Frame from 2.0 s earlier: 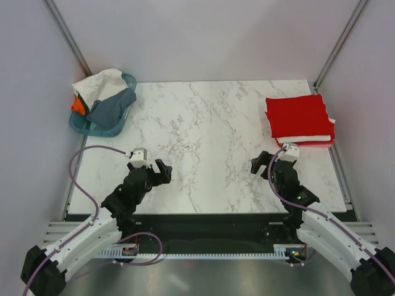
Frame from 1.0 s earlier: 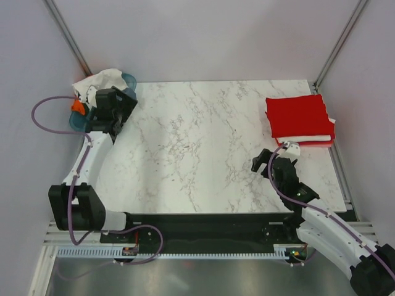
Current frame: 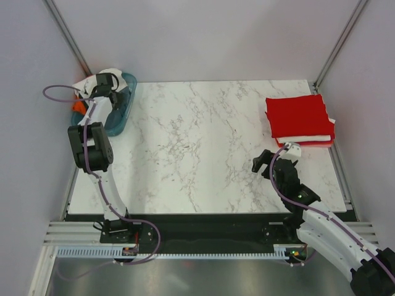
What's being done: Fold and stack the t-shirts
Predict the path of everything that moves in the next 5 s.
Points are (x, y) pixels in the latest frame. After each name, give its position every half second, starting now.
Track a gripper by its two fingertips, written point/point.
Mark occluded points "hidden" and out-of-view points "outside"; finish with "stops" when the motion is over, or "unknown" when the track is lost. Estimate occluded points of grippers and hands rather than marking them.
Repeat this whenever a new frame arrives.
blue-grey t-shirt: (110, 109) (111, 84) (196, 92) (222, 157) (223, 163) (223, 163) (224, 163) (225, 159) (224, 154) (216, 165) (216, 165)
robot's left gripper: (121, 102)/(121, 102) (98, 71)/(98, 71) (179, 61)/(179, 61) (176, 144)/(188, 131) (195, 153)/(210, 150) (196, 138)/(213, 138) (210, 137)/(225, 138) (220, 142)/(220, 142) (171, 127)/(171, 127) (151, 165)/(165, 159) (155, 148)/(172, 140)
robot's right gripper: (254, 159)/(271, 164) (254, 159)/(271, 164) (254, 159)/(272, 164) (257, 158)/(274, 164) (249, 164)/(260, 166) (244, 173)/(252, 174) (249, 174)/(249, 174) (252, 166)/(252, 166) (268, 138)/(268, 138) (267, 157)/(269, 158) (259, 147)/(265, 149)

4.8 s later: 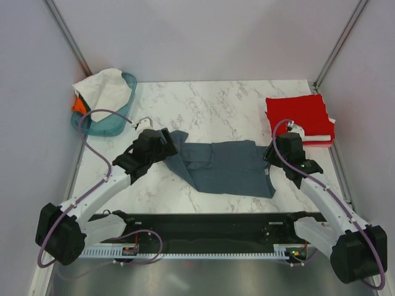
robot's left gripper: (157, 152)/(175, 145) (152, 146)/(170, 137) (152, 144)/(168, 135) (154, 146)/(171, 138) (158, 138)/(175, 131) (161, 145)/(178, 139) (161, 147)/(179, 141) (160, 146)/(178, 141) (160, 146)/(178, 141) (159, 146)/(178, 141) (165, 146)/(184, 143)
robot's right gripper: (263, 153)/(270, 156) (253, 143)/(259, 145) (251, 140)/(255, 141) (252, 132)/(252, 132) (250, 152)/(250, 152) (245, 169)/(251, 171) (243, 171)/(250, 173) (242, 171)/(248, 174) (240, 169)/(244, 171) (241, 172)/(244, 173) (243, 164)/(243, 164)

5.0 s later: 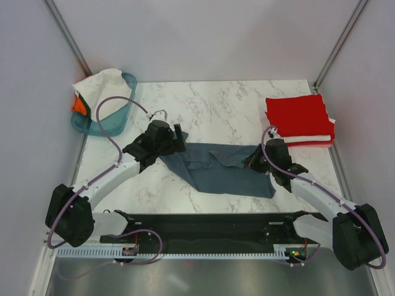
blue-grey t-shirt: (215, 166) (215, 166) (215, 166) (221, 159) (216, 132) (209, 139) (205, 150) stops
robot's left gripper: (167, 147)/(185, 143) (164, 148)/(184, 145) (158, 145)/(173, 143) (159, 133)/(159, 133) (130, 129)/(142, 119) (128, 171)/(144, 159) (141, 148)/(156, 140) (151, 135)/(165, 130) (152, 137)/(160, 134) (154, 136)/(157, 135) (152, 134)/(154, 133)
robot's right gripper: (243, 162)/(243, 162) (243, 162)/(243, 162) (248, 158)/(248, 158) (252, 143)/(252, 143) (273, 95)/(273, 95) (273, 153)/(273, 153) (270, 161)/(270, 161) stops

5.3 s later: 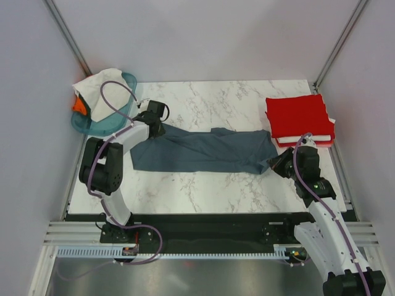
blue-grey t-shirt: (205, 150) (205, 150) (204, 149) (202, 143) (212, 122) (236, 121) (237, 167) (211, 146) (211, 86) (214, 79) (202, 113)
robot's left gripper: (152, 135)/(159, 133) (155, 139)/(160, 137) (154, 139)/(154, 139) (144, 133)/(144, 133) (126, 101)/(126, 101) (89, 98)/(89, 98) (78, 84)/(78, 84) (127, 95)/(127, 95) (98, 23)/(98, 23) (127, 91)/(127, 91) (136, 141)/(136, 141)
robot's right gripper: (267, 161)/(267, 161) (267, 161)/(267, 161) (267, 160)/(267, 160) (260, 136)/(260, 136) (268, 77)/(268, 77) (349, 79)/(349, 79) outside (279, 57)/(279, 57) outside (279, 71)/(279, 71) (271, 120)/(271, 120)

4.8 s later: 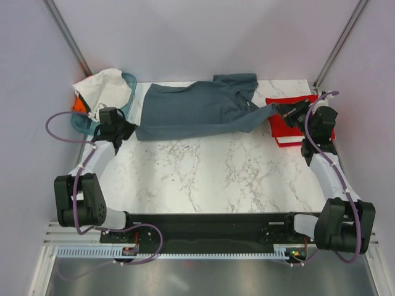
blue-grey t-shirt: (202, 109) (202, 119) (205, 126) (206, 129) (205, 127) (205, 125) (205, 123) stops
robot's left gripper: (135, 126)/(135, 126) (133, 149)/(133, 149) (131, 161)/(131, 161) (130, 165)/(130, 165) (130, 157)/(130, 157) (131, 150)/(131, 150) (131, 142)/(131, 142) (133, 135)/(133, 135) (133, 134)/(133, 134) (128, 136)/(135, 122) (131, 162)/(136, 149)
robot's right gripper: (274, 105)/(274, 105) (270, 136)/(270, 136) (272, 156)/(272, 156) (274, 156)/(274, 156) (273, 140)/(273, 140) (269, 123)/(269, 123) (268, 115)/(268, 115) (268, 112)/(268, 112) (264, 110)/(264, 110) (259, 106)/(268, 113) (267, 146)/(272, 152)

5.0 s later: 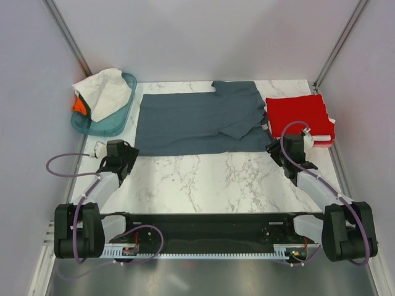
blue-grey t-shirt: (204, 121) (204, 121) (204, 121) (204, 121) (204, 122) (204, 124) (205, 133) (203, 131) (203, 137) (204, 135) (207, 123)
robot's left gripper: (131, 162)/(136, 149) (134, 163)/(137, 151) (134, 162)/(136, 150) (135, 156)/(136, 148) (134, 154)/(134, 154) (125, 147)/(125, 147) (129, 167)/(129, 167) (118, 139)/(118, 139) (125, 169)/(125, 169) (122, 161)/(122, 161) (88, 107)/(88, 107)
robot's right gripper: (267, 146)/(272, 153) (269, 150)/(272, 157) (271, 148)/(271, 148) (272, 149)/(272, 149) (273, 149)/(273, 149) (277, 139)/(277, 139) (275, 165)/(275, 165) (279, 131)/(279, 131) (276, 166)/(276, 166) (278, 153)/(278, 153) (310, 91)/(310, 91)

